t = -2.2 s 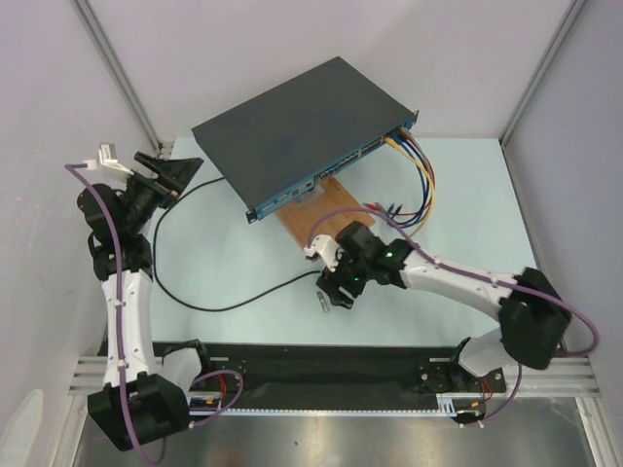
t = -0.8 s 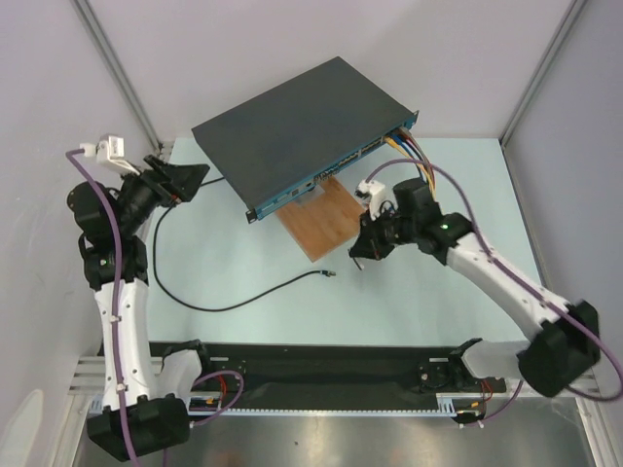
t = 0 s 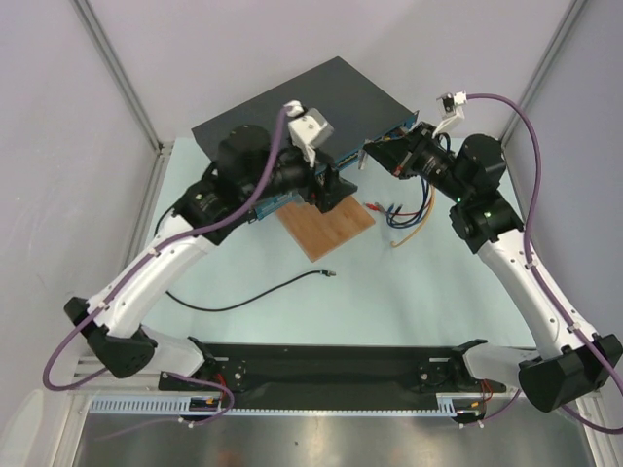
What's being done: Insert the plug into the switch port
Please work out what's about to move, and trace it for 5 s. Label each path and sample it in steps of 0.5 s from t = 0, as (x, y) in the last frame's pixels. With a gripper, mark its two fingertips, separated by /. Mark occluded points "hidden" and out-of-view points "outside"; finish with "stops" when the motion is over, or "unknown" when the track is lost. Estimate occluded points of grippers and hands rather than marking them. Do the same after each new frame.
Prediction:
small silver transceiver plug: (362, 159) (352, 161) hidden hidden (341, 190) (342, 218) (339, 222) (339, 224) (343, 220) (370, 188) (384, 170)
robot's left gripper: (331, 156)/(354, 182) (341, 162)/(360, 180) (346, 175)/(348, 178) (332, 185)/(334, 187) (330, 191)/(331, 194) (333, 209)/(333, 212) (333, 212)/(333, 214) (334, 214)/(334, 216) (334, 202)/(334, 220) (274, 140)/(302, 167) (213, 174)/(234, 165)
robot's right gripper: (367, 146)/(367, 146) (353, 149)/(353, 149) (352, 159)/(352, 159) (367, 175)/(378, 168) (372, 203)/(383, 187) (358, 224)/(368, 206) (346, 234)/(355, 216) (345, 229)/(348, 220) (348, 225)/(348, 225) (383, 191)/(384, 190) (389, 174)/(390, 173)

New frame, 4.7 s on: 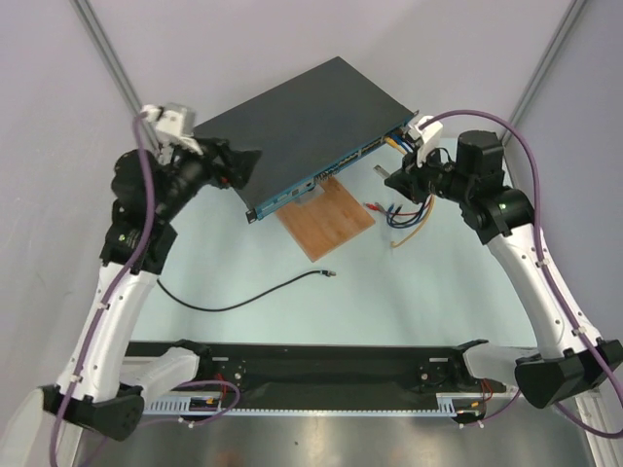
small silver transceiver plug: (383, 172) (385, 167) (386, 157) (387, 153) stops
robot's left gripper: (229, 140)/(260, 149) (218, 188)/(234, 174) (230, 188)/(241, 173) (233, 184)/(241, 172) (235, 184)/(240, 173) stops
robot's right gripper: (389, 178)/(390, 178) (391, 172)/(392, 171) (391, 161)/(392, 161) (389, 157)/(390, 157) (391, 157)/(391, 156) (393, 153)/(394, 153) (391, 151)/(392, 151) (390, 152)/(391, 152) stops

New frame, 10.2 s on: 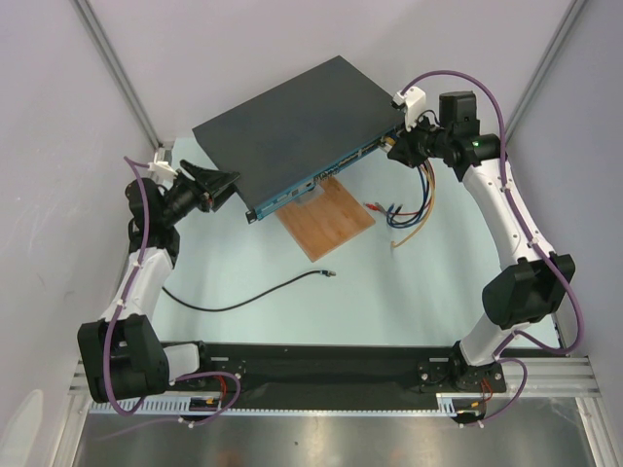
robot's right gripper: (391, 153)/(392, 153) (391, 153)/(392, 153) (391, 153)/(392, 153) (391, 153)/(392, 152) (392, 152)/(392, 152) (391, 151)/(391, 151) (385, 149)/(386, 148) (382, 147)/(383, 146) (376, 147)/(384, 140) (393, 146)/(396, 143) (394, 154)/(395, 153)

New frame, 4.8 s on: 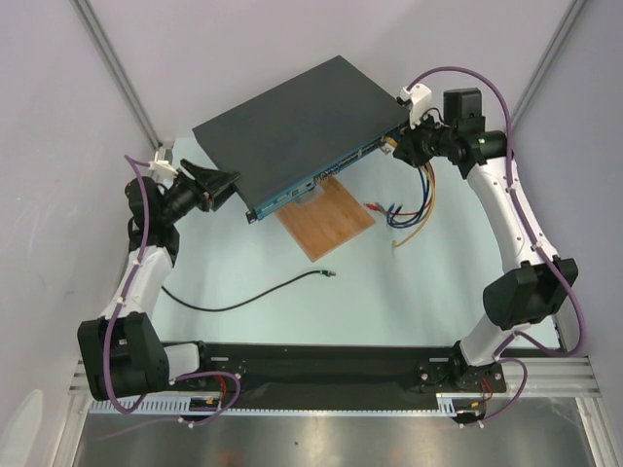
robot's left gripper: (239, 184)/(240, 173) (239, 184)/(240, 173) (239, 184)/(240, 173) (239, 184)/(240, 173) (239, 184)/(240, 174) (239, 184)/(240, 173) (221, 181)/(223, 169) (200, 167)/(218, 180) (298, 270)/(293, 297) (329, 261)/(326, 273) (327, 267)/(326, 274)
robot's right gripper: (395, 154)/(396, 153) (387, 150)/(388, 150) (383, 146)/(384, 146) (382, 145)/(382, 145) (381, 144)/(381, 144) (382, 146)/(383, 146) (370, 166)/(389, 151) (379, 175)/(399, 160) (400, 165)/(420, 153) (415, 168)/(437, 160) (416, 170)/(438, 162)

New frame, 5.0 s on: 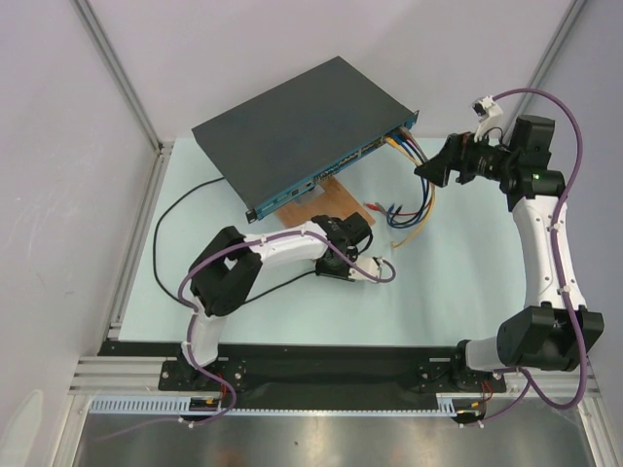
black cable with connector: (216, 265) (217, 264) (243, 260) (269, 256) (281, 251) (282, 244) (280, 247) (282, 239) (288, 237) (294, 237) (294, 241)
robot's left gripper: (327, 267)/(326, 274) (332, 274)/(332, 274) (357, 227)/(357, 227) (356, 187)/(356, 187) (352, 180)/(352, 180) (314, 179)/(317, 199) (321, 230)/(324, 234) (330, 235)/(332, 234) (325, 238)/(325, 238) (318, 279)/(318, 279) (311, 279)/(311, 279)
robot's right gripper: (417, 170)/(438, 162) (418, 173)/(439, 165) (412, 190)/(428, 180) (361, 226)/(368, 204) (341, 209)/(341, 209) (353, 198)/(353, 198) (346, 218)/(346, 218) (344, 214)/(344, 214) (350, 239)/(356, 210) (349, 258)/(351, 232) (342, 284)/(341, 267)

